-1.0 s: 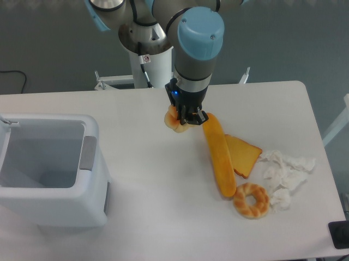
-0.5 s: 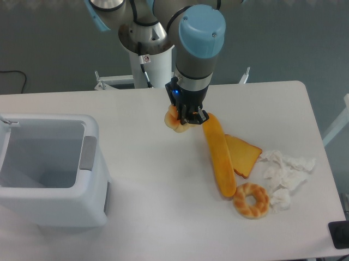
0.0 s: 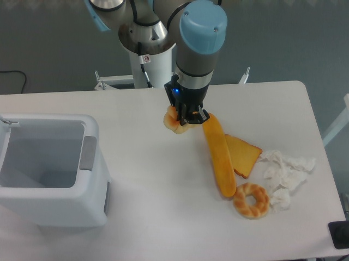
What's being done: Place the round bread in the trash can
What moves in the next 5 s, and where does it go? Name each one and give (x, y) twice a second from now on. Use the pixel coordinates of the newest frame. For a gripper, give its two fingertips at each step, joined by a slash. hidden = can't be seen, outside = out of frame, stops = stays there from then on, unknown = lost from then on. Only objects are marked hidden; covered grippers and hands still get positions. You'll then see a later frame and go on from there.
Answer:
round knotted bread roll: (177, 120) (171, 123) (153, 130) (128, 128) (89, 128) (50, 129) (35, 135) (32, 139) (32, 141) (32, 143) hidden
gripper: (185, 123)/(185, 123) (179, 126)/(179, 126) (158, 135)/(158, 135) (137, 125)/(137, 125) (89, 119)/(89, 119) (54, 127)/(54, 127) (37, 136)/(37, 136) (36, 142)/(36, 142) (38, 145)/(36, 144) (41, 146)/(33, 141) (46, 149)/(28, 137)

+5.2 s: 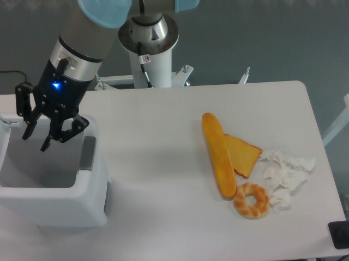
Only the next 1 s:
gripper: (46, 148)/(28, 136) (60, 150)/(26, 129) (119, 148)/(82, 130)

